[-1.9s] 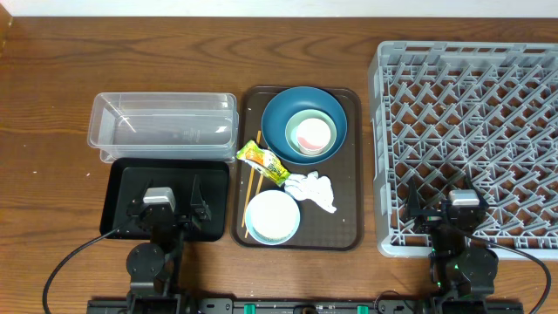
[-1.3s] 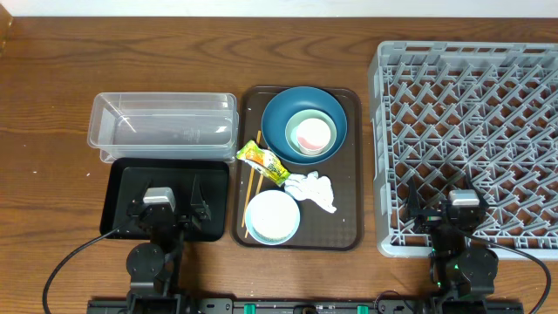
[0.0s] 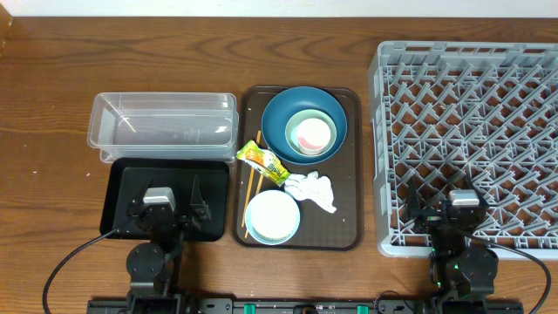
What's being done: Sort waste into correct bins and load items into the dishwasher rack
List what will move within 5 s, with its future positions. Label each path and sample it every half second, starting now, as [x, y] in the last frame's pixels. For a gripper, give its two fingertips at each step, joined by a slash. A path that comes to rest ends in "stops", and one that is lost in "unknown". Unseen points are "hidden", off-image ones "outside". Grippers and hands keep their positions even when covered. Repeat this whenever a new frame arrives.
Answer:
robot's left gripper: [152, 179]/[197, 177] [152, 179]/[197, 177] [152, 179]/[197, 177] [155, 178]/[199, 177] [134, 142]/[185, 137] [171, 113]/[215, 105] [208, 112]/[234, 113] [168, 96]/[195, 91] [168, 65]/[198, 62] [173, 65]/[202, 64] [201, 117]/[211, 114]

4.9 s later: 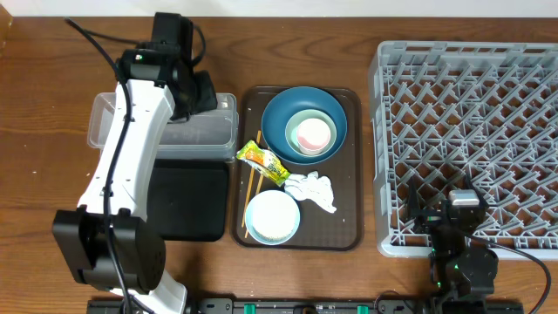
crumpled white napkin: [311, 189] [311, 189] [311, 189] [311, 189] [313, 191] [295, 162] [246, 146] [202, 136] hidden hidden [197, 136]
robot's left gripper: [190, 108]/[208, 103] [254, 139]/[267, 138] [305, 176]/[323, 187] [303, 174]/[321, 185] [311, 185]/[312, 186] [293, 157]/[294, 157] [194, 119]/[196, 119] [165, 130]/[195, 117] [192, 151]/[223, 139] [249, 157]/[268, 152] [254, 165]/[268, 161]

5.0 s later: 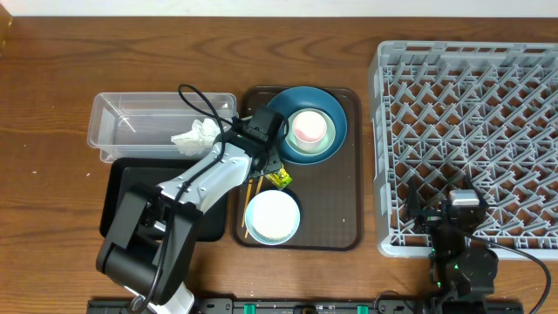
yellow-green snack wrapper: [266, 164] [265, 162] [234, 138] hidden [204, 130] stops
robot's left gripper: [254, 165]/[268, 161] [261, 160]/[262, 160] [218, 129]/[219, 128] [175, 127]/[197, 114] [231, 149]/[251, 147] [280, 205]/[295, 212] [292, 219]/[305, 227] [291, 225]/[297, 229] [289, 222]/[294, 225] [283, 211]/[296, 219] [289, 207]/[296, 212]

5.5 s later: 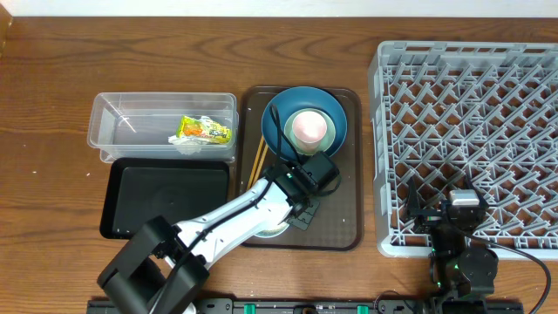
light blue bowl: [267, 210] [265, 210] [263, 207] [266, 194] [215, 188] [172, 187] [176, 189] [180, 184] [180, 177] [180, 171] [179, 165]
white rice: [267, 210] [265, 210] hidden hidden hidden [169, 191] [169, 195] [174, 193] [173, 192] [172, 196] [170, 200]
wooden chopstick: [250, 181] [249, 181] [243, 171] stops
wooden chopstick: [253, 189] [251, 187] [247, 179] stops
robot's left gripper: [288, 208]/[296, 213] [286, 213]/[294, 218] [286, 220]/[287, 220] [294, 208]/[294, 208] [237, 182]/[238, 182] [183, 170]/[184, 169] [187, 176]/[188, 175] [193, 171]/[194, 171] [172, 162]/[173, 162] [178, 164]/[178, 164] [179, 157]/[179, 156]

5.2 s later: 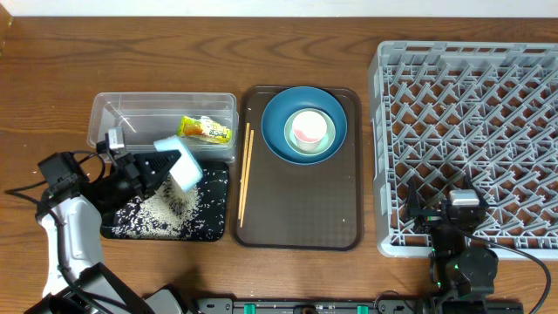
light blue bowl: [179, 163] [178, 161] [178, 160] [167, 161] [170, 160] [178, 161] [199, 167] [228, 154] [291, 179] [297, 188] [297, 188]
robot's left gripper: [178, 153]/[178, 153] [177, 151]/[177, 151] [177, 151]/[177, 150] [165, 152]/[164, 152] [170, 153]/[170, 152] [177, 149]/[177, 149] [201, 155]/[201, 155] [246, 148]/[246, 148] [315, 193]/[316, 193] [321, 203]/[322, 204] [320, 204]/[321, 205]

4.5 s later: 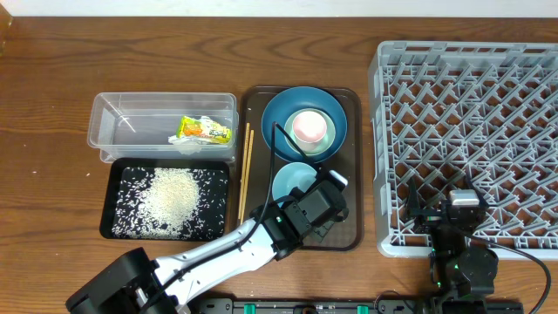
robot's left gripper: [321, 203]/[322, 204] [320, 204]/[321, 205] [310, 203]/[312, 204] [302, 184]/[312, 191] [269, 125]/[288, 128] [282, 120]/[300, 122] [285, 132]/[301, 134] [292, 131]/[302, 131] [294, 131]/[300, 131] [294, 132]/[299, 132] [293, 135]/[297, 135]
robot's right gripper: [412, 179]/[461, 177] [412, 179]/[461, 177] [412, 179]/[461, 177] [416, 177]/[467, 177] [413, 175]/[467, 169] [416, 123]/[471, 107] [377, 122]/[416, 110] [375, 123]/[414, 113] [378, 124]/[417, 115] stops

